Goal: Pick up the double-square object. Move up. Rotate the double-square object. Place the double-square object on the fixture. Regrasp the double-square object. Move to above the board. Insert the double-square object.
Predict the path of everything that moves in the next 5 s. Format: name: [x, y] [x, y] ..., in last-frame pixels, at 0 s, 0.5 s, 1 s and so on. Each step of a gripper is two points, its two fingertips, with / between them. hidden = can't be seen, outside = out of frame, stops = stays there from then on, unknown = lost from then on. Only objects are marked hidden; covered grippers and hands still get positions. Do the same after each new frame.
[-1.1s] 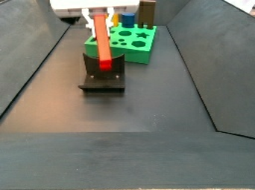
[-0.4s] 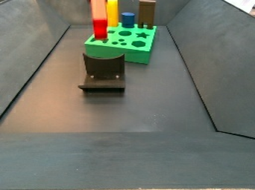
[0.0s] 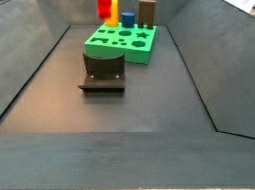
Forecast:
red double-square object: [103, 2] hidden hidden hidden hidden hidden hidden [116, 0] [118, 1] [119, 3] [117, 3]

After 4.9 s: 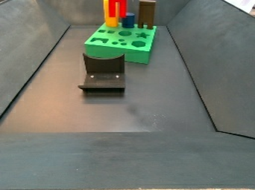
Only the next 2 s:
red double-square object: [118, 3] [115, 5] [110, 12] [106, 15] [104, 17]
gripper: outside outside [113, 5]/[110, 8] [109, 9]/[107, 13] [106, 11]/[103, 15]

